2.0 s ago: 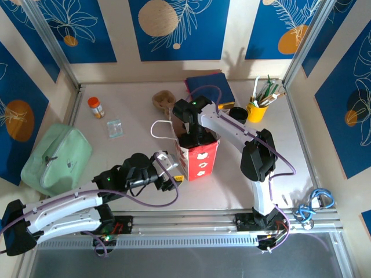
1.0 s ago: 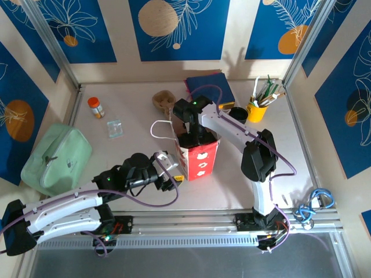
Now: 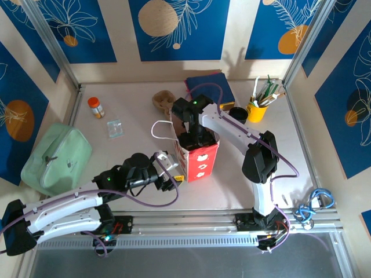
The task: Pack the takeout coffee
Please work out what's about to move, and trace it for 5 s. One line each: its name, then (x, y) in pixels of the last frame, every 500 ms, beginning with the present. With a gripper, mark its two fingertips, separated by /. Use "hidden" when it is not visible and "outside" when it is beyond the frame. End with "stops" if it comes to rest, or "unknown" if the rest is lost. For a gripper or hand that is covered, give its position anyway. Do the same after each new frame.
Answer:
robot's left gripper: (173, 159)/(183, 176) (173, 159)/(183, 176) (174, 159)/(183, 176) (173, 159)/(183, 176) (173, 159)/(182, 176) (173, 159)/(182, 176) (173, 159)/(182, 176) (172, 159)/(182, 176) (165, 153)/(178, 171) (149, 144)/(167, 156) (133, 146)/(152, 151)
robot's right gripper: (187, 154)/(206, 148) (188, 152)/(203, 148) (189, 153)/(201, 149) (188, 152)/(199, 149) (187, 147)/(197, 144) (183, 140)/(193, 137) (182, 129)/(194, 125) (189, 119)/(204, 115) (210, 104)/(228, 102) (245, 99)/(264, 102) (260, 93)/(278, 98)

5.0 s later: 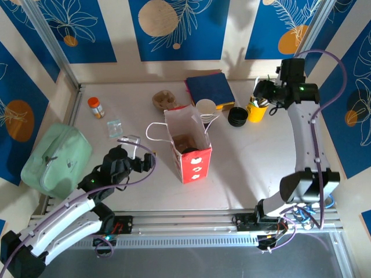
brown paper-wrapped straw: (257, 102) (257, 102) (257, 102) (257, 102) (257, 102) (255, 101) (252, 94) (239, 88) (214, 94) (197, 120) (186, 131)
robot's right gripper: (260, 93)/(277, 98) (248, 90)/(263, 93) (247, 93)/(259, 94) (249, 95)/(256, 96) (251, 97)/(253, 97) (252, 94)/(254, 95) (261, 83)/(262, 83) (246, 83)/(248, 83) (230, 93)/(231, 92) (211, 114)/(212, 114) (194, 122)/(195, 121)

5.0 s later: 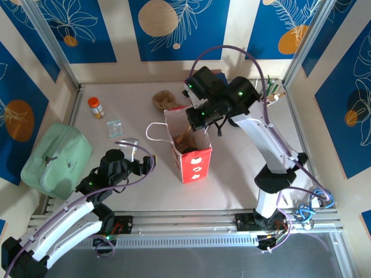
brown paper-wrapped straw: (186, 131) (182, 138) (181, 148) stops
robot's left gripper: (135, 150)/(153, 155) (135, 150)/(153, 155) (135, 150)/(153, 154) (135, 150)/(153, 155) (131, 149)/(150, 153) (131, 150)/(150, 154) (129, 151)/(148, 155) stops
robot's right gripper: (194, 122)/(195, 121) (186, 124)/(187, 123) (178, 124)/(186, 120) (186, 110)/(197, 106) (230, 85)/(246, 86) (225, 84)/(239, 85) (215, 89)/(228, 89) (213, 97)/(225, 97) (215, 97)/(223, 96) (215, 94)/(220, 94) (217, 90)/(220, 90)

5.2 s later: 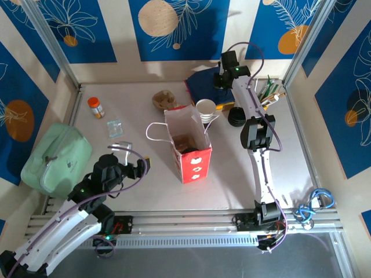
dark blue napkin: (209, 86) (212, 70) (205, 71) (187, 93) (179, 108) (171, 122) (171, 127) (173, 130) (177, 133) (181, 135) (184, 136)
robot's left gripper: (128, 153)/(147, 157) (128, 151)/(147, 155) (131, 150)/(149, 154) (134, 146)/(152, 150) stops
robot's right gripper: (218, 85)/(220, 85) (226, 68)/(227, 68) (228, 67)/(228, 67) (201, 101)/(202, 102) (188, 118)/(188, 118) (188, 120)/(188, 120) (187, 128)/(187, 127) (191, 135)/(191, 135) (192, 143)/(193, 143) (190, 145)/(196, 143) (182, 131)/(189, 130)

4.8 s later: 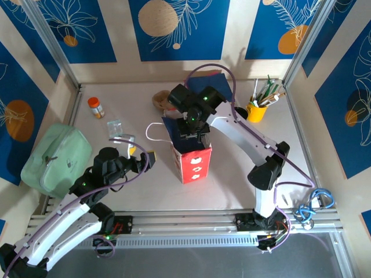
dark blue napkin: (210, 90) (210, 90) (210, 90) (210, 90) (210, 90) (210, 90) (210, 90) (210, 90) (210, 89) (211, 82) (215, 61)
robot's left gripper: (135, 147)/(153, 151) (135, 147)/(153, 151) (135, 147)/(153, 151) (135, 147)/(153, 151) (134, 147)/(152, 151) (132, 145)/(151, 149) (130, 143)/(151, 147) (131, 141)/(151, 145) (131, 141)/(151, 144) (131, 140)/(151, 144) (134, 138)/(153, 143)
robot's right gripper: (186, 136)/(194, 135) (177, 128)/(184, 127) (175, 133)/(183, 132) (173, 113)/(183, 111) (204, 77)/(217, 76) (213, 82)/(227, 82) (212, 90)/(226, 88) (211, 95)/(225, 94) (215, 94)/(220, 93) (218, 87)/(219, 87) (229, 60)/(230, 60)

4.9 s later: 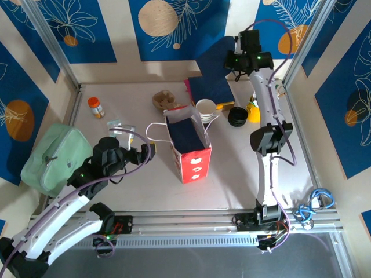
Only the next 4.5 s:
dark blue napkin: (217, 61) (206, 60) (190, 89) (174, 118) (170, 131) (181, 132) (182, 133) (184, 135) stops
robot's left gripper: (133, 138)/(152, 143) (137, 138)/(155, 143) (140, 135)/(158, 140) (139, 136)/(157, 141) (139, 136)/(157, 141) (138, 136)/(156, 141) (138, 136)/(156, 141) (137, 136)/(155, 141) (117, 131)/(140, 133) (93, 134)/(116, 130)
robot's right gripper: (228, 63)/(228, 63) (224, 60)/(225, 60) (198, 95)/(199, 95) (187, 115)/(187, 115) (186, 131)/(187, 131) (192, 142)/(193, 142) (190, 140)/(196, 138) (181, 127)/(189, 126) (206, 112)/(220, 111) (243, 125)/(263, 130)

